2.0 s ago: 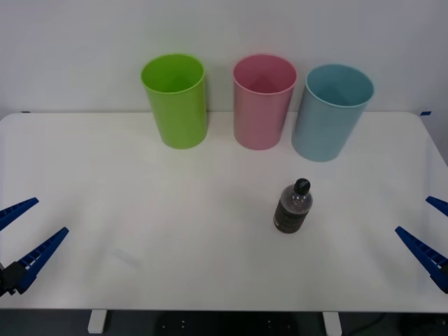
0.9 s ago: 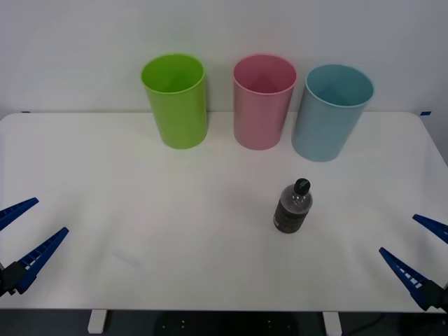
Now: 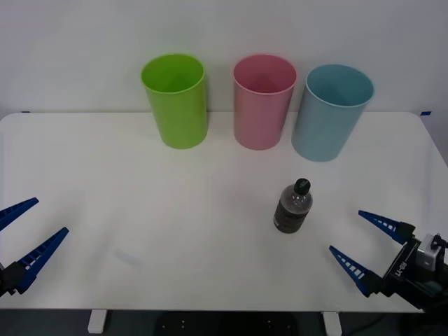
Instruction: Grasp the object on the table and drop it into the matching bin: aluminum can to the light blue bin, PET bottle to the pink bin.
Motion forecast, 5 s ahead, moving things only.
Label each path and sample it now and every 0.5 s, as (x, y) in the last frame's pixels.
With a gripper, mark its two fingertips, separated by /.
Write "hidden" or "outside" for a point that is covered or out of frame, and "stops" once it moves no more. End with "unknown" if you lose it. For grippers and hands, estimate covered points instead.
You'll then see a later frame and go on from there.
PET bottle with black cap and dark label: (293, 207) (293, 207) (293, 207) (293, 207) (293, 207) (293, 208) (297, 207) (310, 201) (331, 189) (342, 160) (350, 126)
robot's right gripper: (334, 246)/(360, 214) (315, 242)/(341, 210) (296, 232)/(321, 202) (280, 224)/(305, 196) (273, 221)/(297, 192) (280, 212)/(289, 201) (283, 208)/(288, 202) (298, 202)/(303, 197) (316, 191)/(321, 186) (328, 169)/(333, 164) (334, 139)/(340, 135)

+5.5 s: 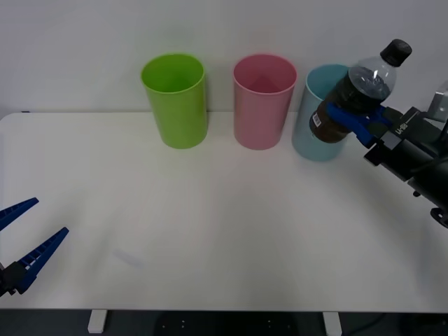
PET bottle with black cap and dark label: (357, 94) (340, 62) (315, 41) (289, 30) (272, 27) (269, 33) (263, 60) (257, 87) (253, 108) (254, 111) (255, 113)
robot's right gripper: (335, 99)/(341, 95) (320, 68)/(326, 64) (301, 46)/(307, 42) (275, 35)/(281, 32) (259, 33)/(265, 31) (254, 35)/(267, 29) (243, 38)/(276, 23) (255, 41)/(288, 25) (275, 68)/(307, 46) (303, 109)/(333, 83) (333, 140)/(363, 110)

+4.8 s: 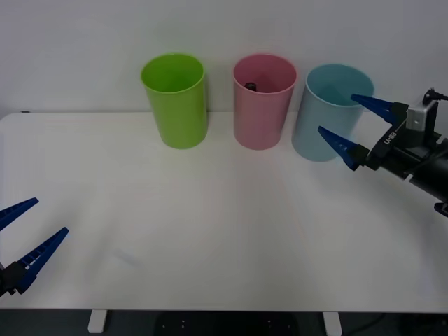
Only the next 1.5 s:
robot's right gripper: (321, 126)/(351, 98) (347, 161)/(378, 130) (363, 199)/(389, 166) (374, 219)/(398, 183)

